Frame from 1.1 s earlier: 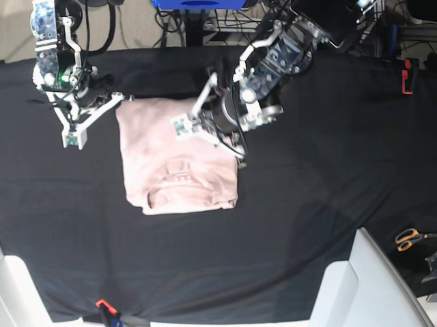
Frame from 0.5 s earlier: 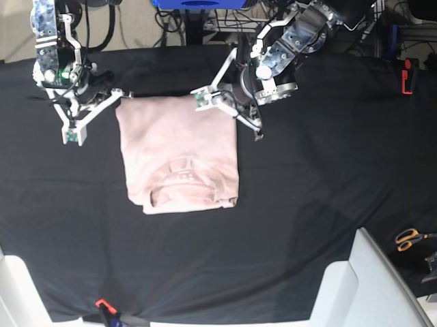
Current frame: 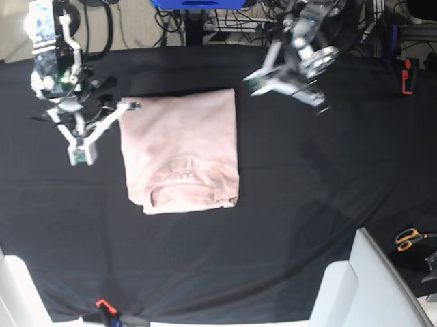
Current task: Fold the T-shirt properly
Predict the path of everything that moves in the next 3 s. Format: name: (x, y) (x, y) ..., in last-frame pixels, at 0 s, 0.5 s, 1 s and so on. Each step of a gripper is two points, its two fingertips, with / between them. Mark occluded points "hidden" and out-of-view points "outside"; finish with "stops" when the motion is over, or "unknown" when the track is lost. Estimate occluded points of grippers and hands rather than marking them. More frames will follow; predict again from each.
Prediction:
robot's left gripper: (290, 86)/(290, 86) (324, 67)/(324, 67) (324, 68)/(324, 68) (299, 16)/(299, 16) outside (273, 33)/(273, 33) (276, 17)/(276, 17)
robot's right gripper: (107, 136)/(106, 136) (140, 125)/(140, 125) (96, 126)/(96, 126) (73, 71)/(72, 71) (125, 3)/(125, 3) (117, 22)/(116, 22) (117, 13)/(117, 13)

